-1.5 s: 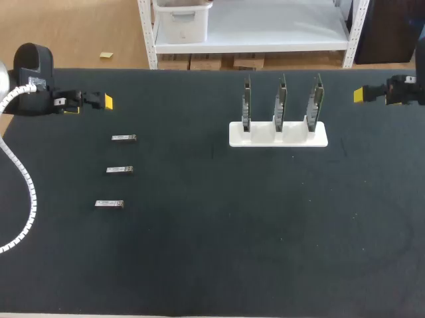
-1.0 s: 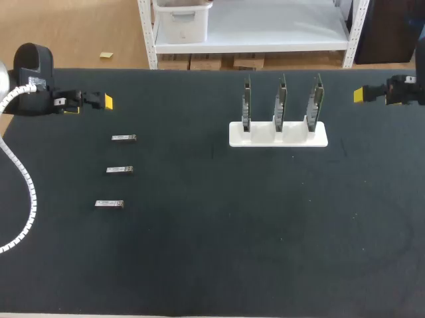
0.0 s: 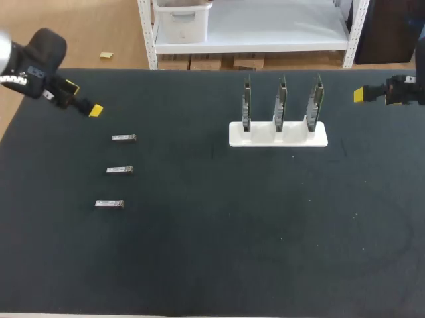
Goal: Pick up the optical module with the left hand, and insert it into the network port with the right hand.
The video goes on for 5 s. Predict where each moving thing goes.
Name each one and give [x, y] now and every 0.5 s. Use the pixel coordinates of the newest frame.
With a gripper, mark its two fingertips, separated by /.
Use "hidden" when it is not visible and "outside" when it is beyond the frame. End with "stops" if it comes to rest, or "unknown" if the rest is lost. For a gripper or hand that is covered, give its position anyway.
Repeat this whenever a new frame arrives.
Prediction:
small silver optical module: [124, 138] [124, 138] [124, 138] [124, 138] [124, 138] [124, 138] [128, 132] [143, 91] [158, 51] [179, 28] [209, 32]
robot's left gripper: [76, 92]/[98, 111] [89, 101]/[97, 130] [107, 113]/[100, 144] [113, 120]/[108, 148] [117, 128]/[112, 155] [115, 132]/[113, 154] [116, 140]/[116, 144] [123, 102]/[124, 106] [138, 45]/[140, 47] [176, 41]/[177, 43] [206, 46]/[207, 49]

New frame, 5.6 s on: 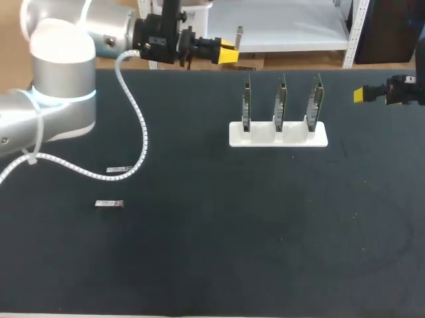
small silver optical module: [238, 38] [251, 42] [255, 49] [253, 53] [252, 56] [252, 57] stops
robot's left gripper: [237, 52]/[237, 55] [251, 56]/[251, 59] [254, 62]/[254, 65] [251, 66]/[252, 69] [250, 69]/[251, 72] [250, 71]/[250, 74] stops
robot's right gripper: [357, 100]/[387, 102] [357, 100]/[387, 102] [357, 100]/[387, 102] [357, 100]/[387, 102] [357, 100]/[387, 102] [357, 100]/[387, 102] [357, 99]/[387, 101] [354, 61]/[380, 52] [312, 57]/[328, 37] [285, 64]/[286, 39] [276, 62]/[269, 44]

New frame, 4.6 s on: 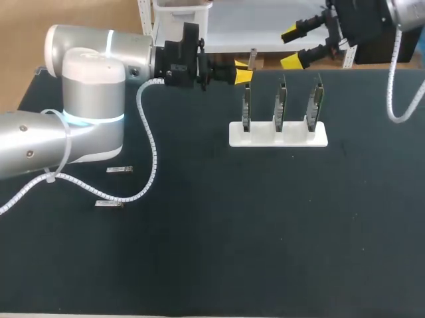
small silver optical module: [252, 60] [252, 60] [252, 60] [252, 60] [252, 60] [252, 60] [253, 61] [252, 62] [253, 68] [254, 70] [256, 71]
robot's left gripper: [250, 72]/[250, 75] [250, 72]/[251, 75] [250, 72]/[250, 75] [250, 72]/[250, 75] [250, 72]/[251, 75] [250, 72]/[251, 75] [250, 73]/[251, 76] [250, 75]/[251, 78] [249, 67]/[252, 84] [239, 69]/[240, 93] [233, 80]/[233, 104]
robot's right gripper: [283, 65]/[282, 41] [275, 62]/[267, 44] [270, 64]/[263, 47] [264, 67]/[259, 48] [257, 70]/[253, 50] [252, 70]/[248, 50] [250, 64]/[249, 55] [248, 62]/[247, 58] [251, 62]/[250, 59] [253, 63]/[253, 60] [255, 61]/[254, 57]

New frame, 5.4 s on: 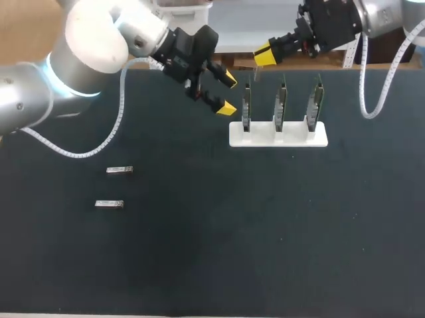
small silver optical module: [258, 71] [258, 73] [258, 73] [258, 73] [256, 73] [252, 73] [249, 73] [247, 74] stops
robot's left gripper: [233, 85]/[232, 110] [232, 90]/[230, 115] [234, 91]/[232, 116] [235, 95]/[231, 120] stops
robot's right gripper: [256, 61]/[256, 58] [257, 63]/[256, 60] [257, 63]/[256, 60] [257, 64]/[256, 61] [256, 65]/[256, 61] [252, 63]/[251, 59] [247, 66]/[246, 62] [244, 67]/[244, 64] [243, 69]/[243, 65] [245, 66]/[245, 62] [244, 69]/[244, 66]

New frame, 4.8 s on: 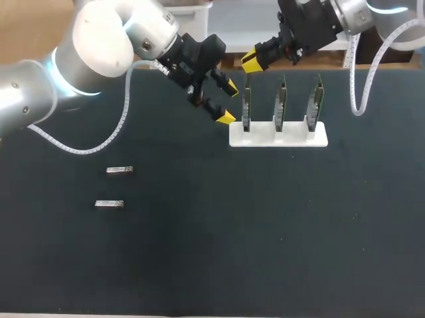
small silver optical module: [248, 76] [248, 78] [247, 84] [247, 89] stops
robot's right gripper: [245, 68]/[244, 65] [244, 70]/[244, 67] [244, 73]/[243, 68] [249, 72]/[247, 55] [246, 71]/[245, 69] [244, 75]/[244, 75] [245, 78]/[245, 78] [245, 80]/[245, 80] [245, 81]/[245, 81] [245, 70]/[245, 70] [279, 65]/[279, 65]

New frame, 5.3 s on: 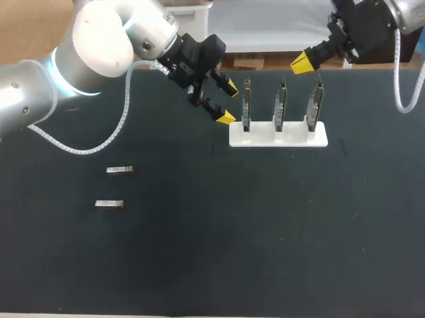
robot's left gripper: [235, 95]/[232, 120] [235, 95]/[232, 120] [235, 95]/[232, 120] [235, 95]/[232, 120] [235, 95]/[232, 120] [225, 94]/[220, 122] [182, 107]/[176, 136] [148, 133]/[145, 164] [127, 149]/[125, 180] [109, 161]/[107, 192] [110, 162]/[108, 192]
robot's right gripper: [294, 70]/[294, 70] [298, 76]/[298, 76] [298, 79]/[297, 79] [298, 81]/[297, 78] [301, 88]/[295, 72] stops

